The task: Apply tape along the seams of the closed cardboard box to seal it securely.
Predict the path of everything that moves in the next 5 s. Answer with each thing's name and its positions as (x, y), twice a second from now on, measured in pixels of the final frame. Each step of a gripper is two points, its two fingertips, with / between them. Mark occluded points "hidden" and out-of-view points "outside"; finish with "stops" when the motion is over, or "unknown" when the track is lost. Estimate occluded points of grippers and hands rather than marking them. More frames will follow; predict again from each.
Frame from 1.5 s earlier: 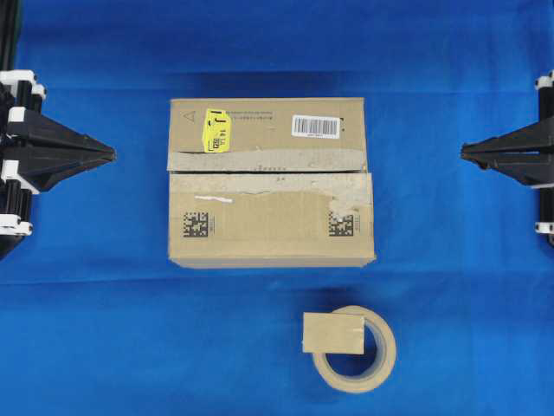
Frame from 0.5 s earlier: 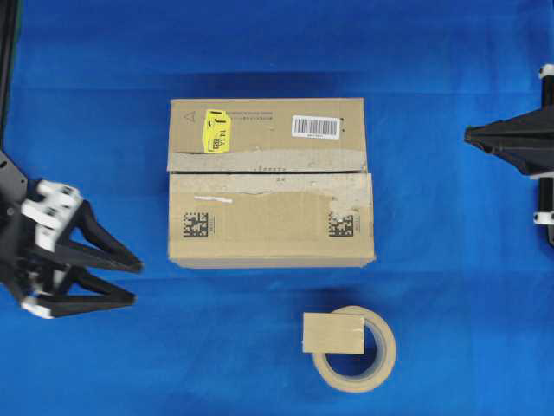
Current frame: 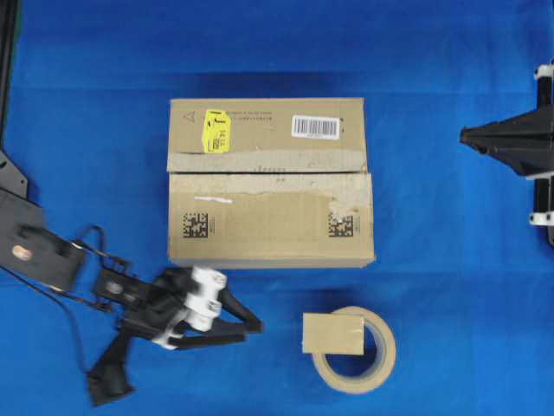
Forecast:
piece of tan tape: (333, 334) (333, 334) (333, 334) (321, 333) (307, 312) (298, 246) (288, 181) (282, 170) (279, 171) (278, 174) (276, 176)
robot's left gripper: (262, 332)/(243, 343) (320, 341)/(298, 344) (326, 344)/(309, 346) (315, 344)/(312, 344) (295, 321)/(294, 322) (293, 214)/(292, 215) (285, 179)/(283, 180) (270, 177)/(268, 178) (261, 182)/(259, 182) (259, 189)/(256, 189) (258, 190)/(256, 190)
robot's right gripper: (479, 149)/(477, 128) (475, 152)/(474, 131) (473, 152)/(472, 132) (469, 154)/(467, 134) (472, 153)/(470, 132) (487, 143)/(486, 121) (486, 144)/(485, 122) (476, 147)/(475, 125) (458, 150)/(457, 129) (376, 159)/(376, 123) (310, 170)/(312, 122)

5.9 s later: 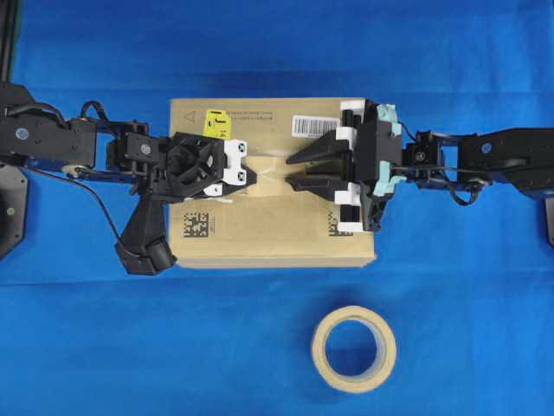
robot's left gripper: (258, 185)/(256, 185) (258, 173)/(256, 174) (268, 171)/(238, 179) (267, 169)/(237, 177) (265, 168)/(236, 176) (256, 171)/(223, 178) (249, 164)/(216, 172) (245, 146)/(227, 176) (254, 158)/(254, 162) (272, 170)/(272, 174) (250, 166)/(250, 170)
robot's right gripper: (298, 191)/(300, 150) (299, 188)/(302, 148) (298, 187)/(302, 147) (299, 186)/(302, 146) (301, 189)/(305, 150) (301, 189)/(305, 150) (301, 188)/(305, 149) (300, 174)/(304, 132) (283, 150)/(285, 134) (253, 159)/(255, 143) (266, 175)/(268, 161)

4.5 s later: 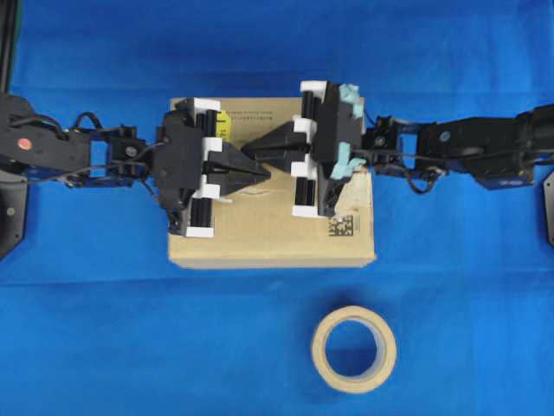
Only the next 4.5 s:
robot's left gripper: (272, 170)/(272, 174) (249, 167)/(249, 170) (228, 164)/(228, 167) (228, 165)/(228, 168) (271, 176)/(271, 179) (248, 184)/(248, 187) (229, 185)/(229, 188) (222, 185)/(222, 189) (195, 176)/(195, 179) (126, 164)/(126, 167)
robot's right gripper: (253, 159)/(254, 144) (266, 176)/(268, 161) (291, 188)/(293, 174) (306, 192)/(307, 176) (270, 168)/(272, 153) (252, 174)/(255, 159) (274, 193)/(277, 179) (296, 208)/(299, 194) (321, 209)/(322, 193) (405, 182)/(404, 165)

